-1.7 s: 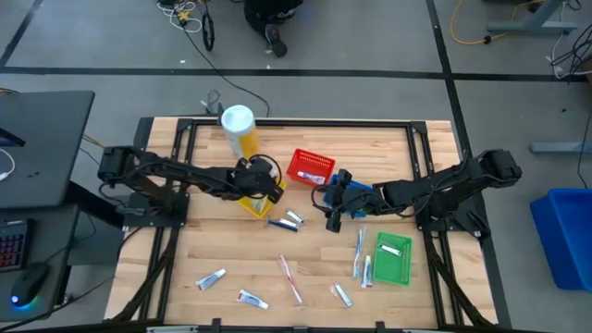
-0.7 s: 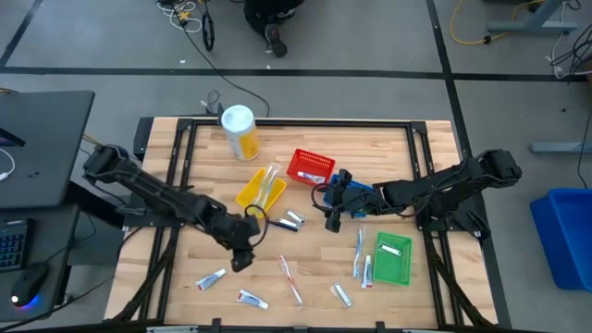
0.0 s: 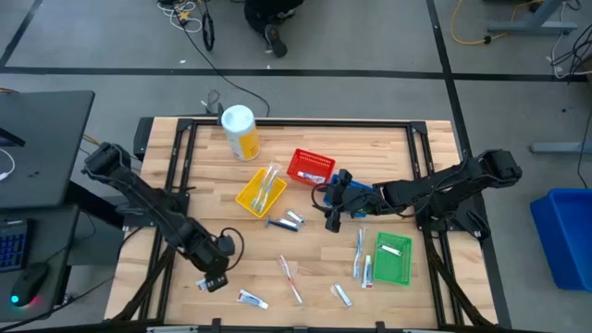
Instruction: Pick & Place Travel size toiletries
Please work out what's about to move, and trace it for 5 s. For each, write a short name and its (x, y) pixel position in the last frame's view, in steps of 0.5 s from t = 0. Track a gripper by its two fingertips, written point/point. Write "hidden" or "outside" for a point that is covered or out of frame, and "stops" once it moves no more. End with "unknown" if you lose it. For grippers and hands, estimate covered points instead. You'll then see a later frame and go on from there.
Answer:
white and blue toothpaste tube: (211, 279) (211, 279) hidden hidden (291, 218) (300, 175) (305, 155) (309, 163) stops
robot's left gripper: (217, 269)/(220, 278) (211, 270)/(214, 283) (214, 271)/(217, 278) (237, 267)/(238, 271) (281, 212)/(282, 216) (307, 168)/(308, 172) (312, 153)/(313, 157) (311, 161)/(312, 165) (305, 160)/(307, 166) (306, 160)/(310, 170) (288, 164)/(291, 174)
robot's right gripper: (313, 205)/(317, 190) (313, 205)/(317, 191) (313, 206)/(317, 190) (313, 205)/(317, 190) (318, 207)/(322, 192) (325, 212)/(328, 198) (324, 213)/(327, 198) (323, 212)/(326, 198) (323, 212)/(326, 198) (323, 213)/(326, 198) (317, 212)/(321, 197)

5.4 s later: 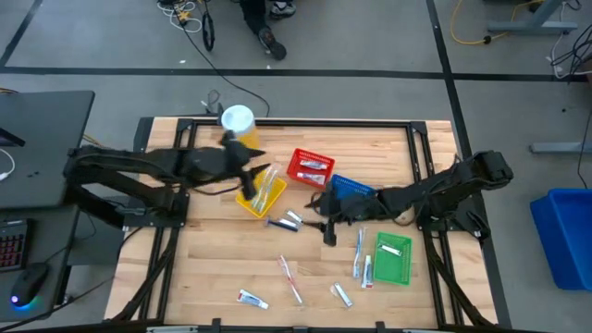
dark blue razor: (282, 225) (282, 225) (282, 225) (283, 225) (284, 226) (284, 226) (284, 227) (285, 228) (312, 215) (348, 196) (348, 197)
robot's left gripper: (265, 152)/(270, 163) (248, 166)/(252, 177) (253, 181)/(256, 192) stops
robot's right gripper: (303, 224)/(304, 208) (285, 239)/(286, 225) (283, 240)/(285, 226) (286, 239)/(288, 227) (287, 237)/(289, 225) (289, 233)/(290, 227) (289, 232)/(290, 229) (287, 234)/(287, 231) (322, 208)/(323, 205) (359, 203)/(360, 200) (359, 203)/(362, 200)

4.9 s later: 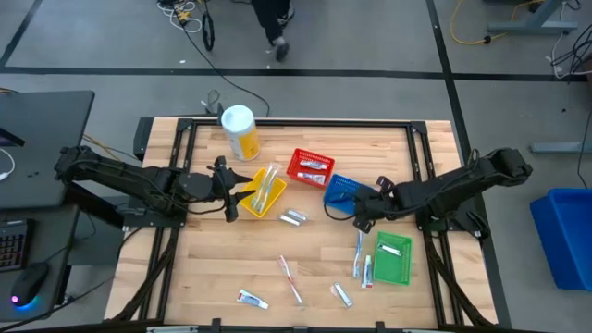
robot's right gripper: (360, 204)/(362, 201) (351, 205)/(355, 198) (319, 211)/(321, 200) (297, 224)/(299, 212) (295, 217)/(297, 206) (297, 220)/(299, 210) (300, 220)/(300, 216) (301, 225)/(301, 221) (350, 243)/(350, 238) (399, 264)/(400, 260) (394, 266)/(396, 262)

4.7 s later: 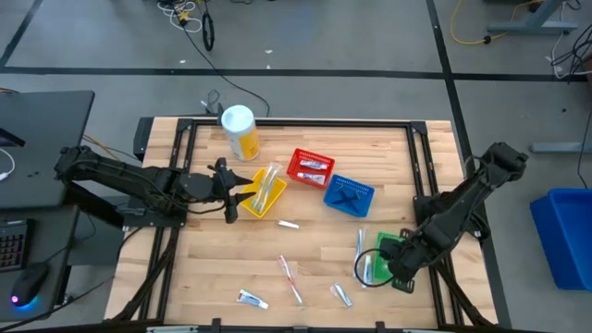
wrapped blue toothbrush: (358, 253) (358, 253) (358, 253) (358, 253) (358, 253) (357, 253) (356, 251) (332, 239) (308, 228) (294, 215) (290, 202)
robot's left gripper: (253, 182)/(256, 193) (254, 182)/(256, 193) (254, 182)/(257, 192) (255, 181)/(258, 192) (255, 181)/(258, 192) (255, 181)/(258, 191) (255, 181)/(258, 191) (255, 181)/(258, 191) (256, 183)/(259, 193) (281, 197)/(283, 208) (292, 205)/(291, 217)
robot's right gripper: (396, 271)/(397, 267) (394, 267)/(396, 261) (391, 263)/(392, 254) (359, 252)/(359, 240) (362, 256)/(356, 243) (361, 253)/(354, 244) (358, 251)/(356, 248) (341, 254)/(339, 251) (315, 233)/(314, 230) (292, 211)/(292, 208) (289, 204)/(289, 201)

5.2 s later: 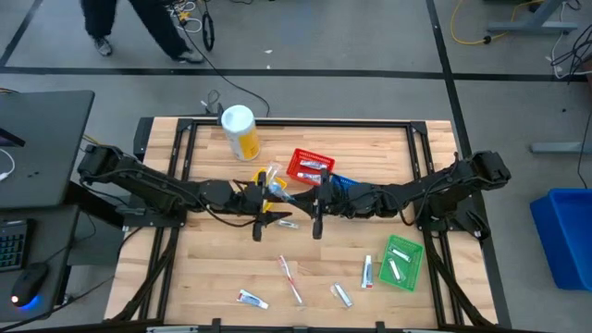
wrapped blue toothbrush: (290, 197) (288, 194) (285, 192) (281, 190) (280, 189) (278, 189) (277, 190) (270, 184) (264, 184) stops
robot's left gripper: (293, 201)/(292, 213) (292, 198)/(292, 210) (292, 194)/(293, 206) (292, 192)/(293, 204) (291, 190)/(293, 201) (292, 191)/(292, 197) (291, 191)/(292, 194) (284, 189)/(285, 191) (261, 192)/(262, 193) (254, 196)/(256, 197) (251, 196)/(254, 199)
robot's right gripper: (288, 200)/(289, 197) (285, 203)/(286, 200) (292, 191)/(292, 188) (284, 195)/(285, 192) (283, 193)/(284, 190) (282, 194)/(283, 191) (282, 194)/(283, 190) (287, 193)/(291, 184) (298, 200)/(302, 191) stops

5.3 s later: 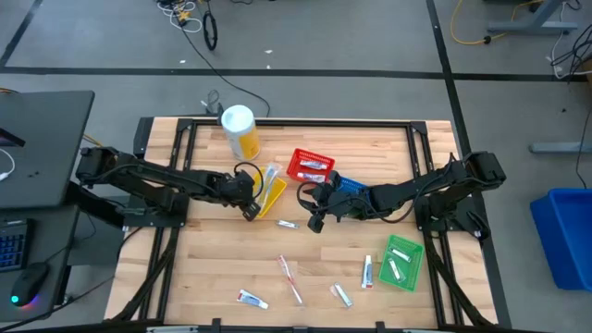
white and blue toothpaste tube: (253, 300) (253, 300) (253, 300) (253, 300) (253, 300) (253, 299) (254, 297) (268, 283) (286, 266) hidden hidden
robot's left gripper: (251, 196)/(255, 200) (254, 189)/(259, 195) (277, 218)/(277, 227) (263, 267)/(261, 278) (261, 295)/(258, 307) (253, 292)/(249, 307) (255, 289)/(252, 301) (265, 284)/(264, 292) (284, 264)/(283, 269) (298, 197)/(299, 201) (307, 165)/(307, 170)
robot's right gripper: (300, 200)/(303, 192) (301, 216)/(305, 204) (304, 224)/(307, 211) (305, 220)/(308, 209) (306, 220)/(309, 209) (305, 220)/(308, 209) (306, 219)/(308, 210) (320, 218)/(322, 209) (351, 212)/(355, 205) (349, 213)/(353, 205) (331, 215)/(333, 206)

